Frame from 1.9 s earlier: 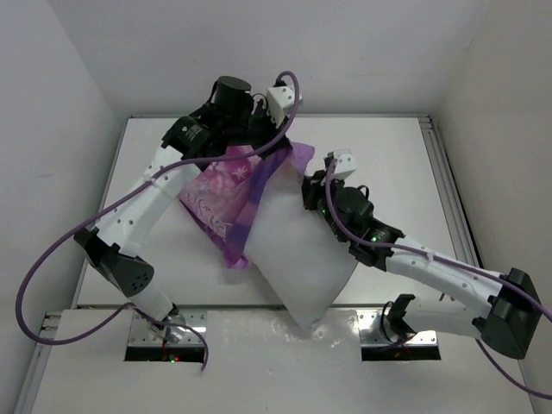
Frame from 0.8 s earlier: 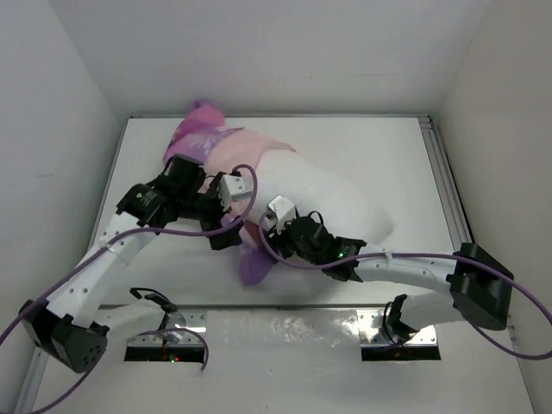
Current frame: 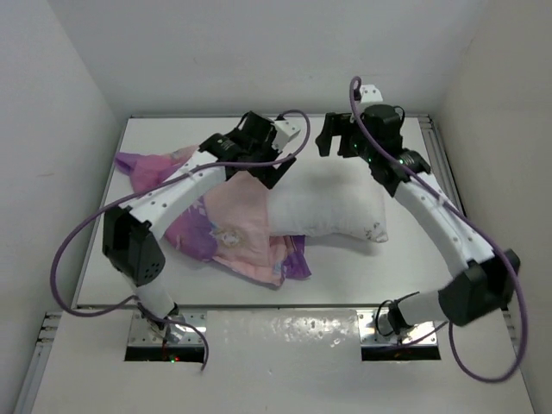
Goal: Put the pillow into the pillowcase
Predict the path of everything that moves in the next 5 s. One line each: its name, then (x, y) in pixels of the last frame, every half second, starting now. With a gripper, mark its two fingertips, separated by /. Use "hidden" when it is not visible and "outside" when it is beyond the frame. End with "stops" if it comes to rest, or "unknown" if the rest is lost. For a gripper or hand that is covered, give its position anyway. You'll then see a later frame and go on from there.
white pillow: (304, 197) (285, 226) (270, 251) (277, 250) (285, 221) (295, 216) (298, 220) (298, 220) (298, 220) (274, 93) (277, 58)
pink and purple pillowcase: (220, 209) (218, 198) (218, 189) (234, 179) (269, 139) (287, 144) (295, 161) (298, 162) (298, 160) (283, 109) (259, 148)
robot's left gripper: (251, 156)/(275, 178) (257, 169)/(258, 170) (270, 173)/(271, 174) (268, 186)/(268, 188) (291, 163)/(291, 164) (303, 187)/(303, 188) (237, 159)/(254, 184) (216, 197)/(236, 211) (230, 213)/(237, 218) (201, 93)/(202, 94) (181, 59)/(183, 60)
robot's right gripper: (317, 140)/(349, 137) (321, 172)/(323, 172) (272, 239)/(297, 222) (262, 241)/(287, 229) (276, 176)/(277, 175) (302, 168)/(303, 169) (298, 200)/(325, 197) (359, 207)/(381, 220) (342, 236)/(343, 237) (380, 93)/(381, 93) (391, 77)/(392, 78)

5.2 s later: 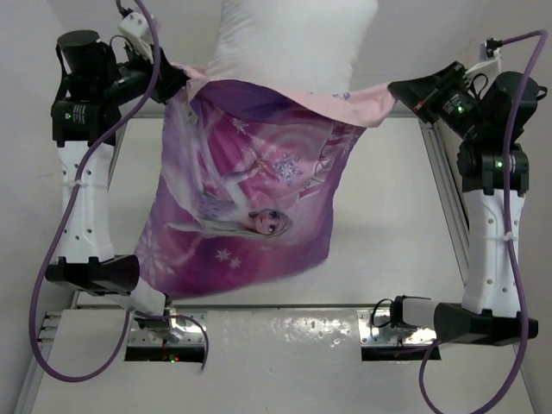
white pillow: (285, 73) (289, 77) (285, 61) (289, 56) (288, 57) (272, 82) (253, 171) (254, 186) (259, 144) (239, 143) (233, 145)
pink and purple pillowcase: (250, 181) (274, 173) (272, 135) (307, 138) (297, 151) (266, 160) (302, 182) (323, 190) (308, 200) (291, 199) (284, 206)
robot's left gripper: (189, 74)/(191, 75) (205, 63)/(206, 64) (202, 67)/(203, 68) (215, 88)/(216, 89) (215, 113)/(216, 113) (201, 89)/(202, 89) (270, 120)/(271, 121) (272, 129)/(273, 130) (233, 116)/(234, 117) (174, 173)/(176, 173) (176, 170)/(177, 170)
robot's right gripper: (393, 84)/(393, 85) (405, 67)/(405, 67) (416, 85)/(417, 86) (424, 84)/(425, 84) (416, 108)/(417, 108) (444, 81)/(445, 82) (337, 138)/(350, 144) (331, 170)/(359, 175) (296, 216)/(308, 215) (287, 163)/(313, 163) (301, 176)/(310, 179)

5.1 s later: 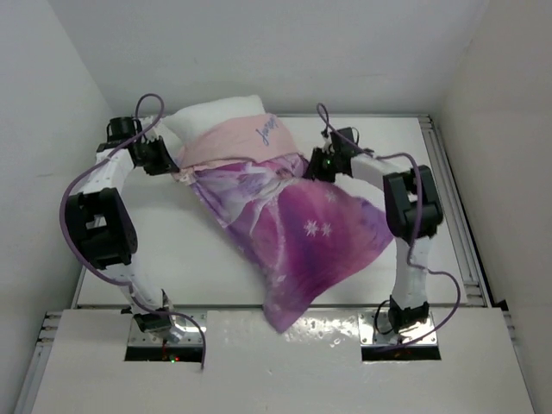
white pillow: (233, 145) (257, 185) (257, 185) (257, 182) (272, 130) (293, 75) (306, 69) (314, 73) (317, 79) (316, 89) (312, 94)
pink and purple pillowcase: (283, 207) (249, 258) (248, 259) (248, 258) (259, 204) (283, 123) (303, 104) (318, 125) (322, 139) (311, 150) (298, 154)
robot's left gripper: (177, 170)/(178, 169) (191, 154)/(192, 154) (197, 153)/(198, 153) (197, 152)/(199, 152) (196, 131)/(197, 132) (179, 33)/(181, 34) (227, 121)/(228, 122) (239, 85)/(241, 86) (242, 75)/(243, 76) (219, 30)/(221, 31) (212, 33)/(214, 34)
robot's right gripper: (302, 182)/(307, 183) (314, 200)/(337, 204) (309, 207)/(322, 218) (312, 200)/(312, 200) (332, 166)/(332, 166) (406, 53)/(407, 53) (382, 144)/(383, 144) (401, 147)/(402, 147) (407, 115)/(408, 115) (435, 65)/(436, 65) (421, 69)/(422, 69)

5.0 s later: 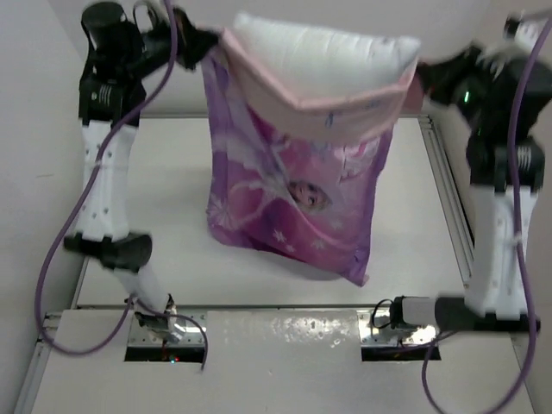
white pillow: (315, 99) (294, 78) (289, 99) (286, 118) (293, 129) (245, 89) (155, 149) (232, 193) (222, 183) (182, 172) (181, 173)
pink and purple pillowcase: (300, 160) (280, 131) (273, 139) (269, 150) (280, 172) (238, 139) (217, 188) (250, 149) (236, 142) (235, 149) (231, 153)
robot's left gripper: (212, 33)/(214, 34) (202, 74)/(203, 75) (186, 51)/(188, 52) (180, 61)/(182, 62) (200, 124)/(201, 124) (163, 22)/(165, 22) (204, 161)/(205, 162) (202, 83)/(204, 85) (215, 87)/(217, 88) (215, 95)/(216, 97) (202, 63)/(204, 65)
robot's right gripper: (421, 68)/(422, 69) (418, 95)/(418, 95) (445, 61)/(446, 62) (434, 95)/(435, 96) (395, 152)/(395, 152) (495, 19)/(495, 19) (355, 188)/(356, 189) (285, 207)/(287, 207) (285, 195)/(292, 196) (298, 177)/(325, 179) (290, 148)/(319, 126)

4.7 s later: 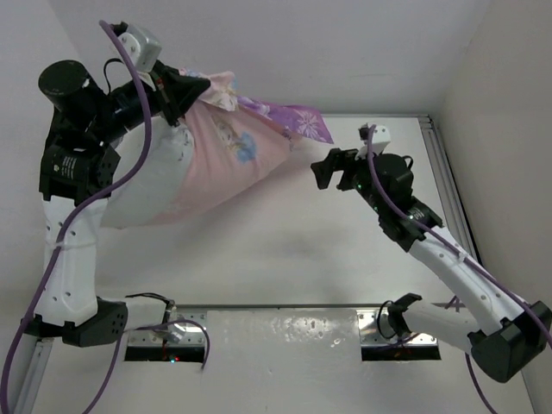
white pillow: (181, 164) (181, 181) (178, 161) (223, 172) (283, 196) (256, 220) (232, 224) (234, 201) (237, 178) stops
pink and purple pillowcase: (235, 145) (229, 159) (229, 156) (258, 153) (296, 153) (278, 184) (253, 199) (245, 180) (238, 161) (234, 155) (233, 153)
robot's left gripper: (208, 78)/(209, 79) (204, 69)/(205, 70) (199, 73)/(200, 74) (193, 79)/(206, 89) (151, 71)/(194, 92) (154, 139)/(192, 146) (180, 166)/(191, 171) (186, 199)/(204, 212) (179, 194)/(201, 209) (222, 197)/(238, 221) (224, 197)/(233, 211)
robot's right gripper: (313, 164)/(344, 158) (263, 157)/(285, 126) (201, 170)/(217, 150) (228, 153)/(229, 153) (333, 137)/(334, 137) (256, 136)/(263, 130) (295, 165)/(303, 163) (277, 230)/(302, 228) (274, 139)/(299, 146) (305, 208)/(324, 211) (287, 230)/(309, 233)

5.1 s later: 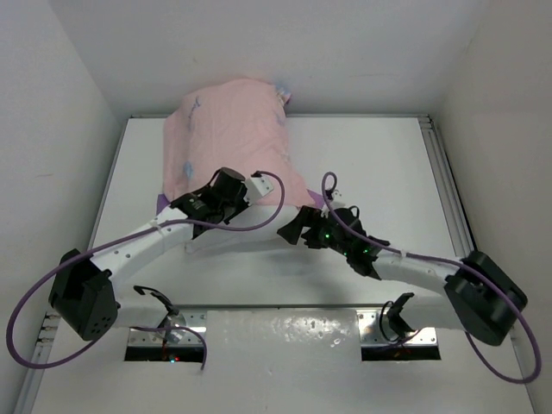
white pillow: (237, 174) (231, 166) (231, 171) (220, 171) (220, 171) (221, 161) (224, 154) (224, 154) (220, 164) (219, 168) (223, 181)
pink and purple pillowcase: (233, 153) (231, 151) (223, 159) (214, 162) (214, 162) (214, 158) (214, 156) (214, 155) (217, 162) (216, 166) (220, 173)
robot's left gripper: (230, 202)/(231, 205) (248, 196)/(248, 197) (253, 182)/(253, 184) (233, 183)/(245, 218) (231, 188)/(247, 218) (234, 186)/(236, 187) (232, 163)/(234, 164) (232, 165)/(234, 166) (222, 184)/(224, 186) (223, 187)/(233, 198) (258, 178)/(261, 184)
robot's right gripper: (279, 231)/(300, 234) (263, 210)/(264, 211) (268, 175)/(269, 175) (266, 176)/(268, 177) (263, 181)/(265, 182) (263, 176)/(280, 181) (297, 193)/(315, 201) (273, 185)/(287, 196) (296, 211)/(296, 211) (277, 222)/(278, 221) (276, 223)/(276, 222)

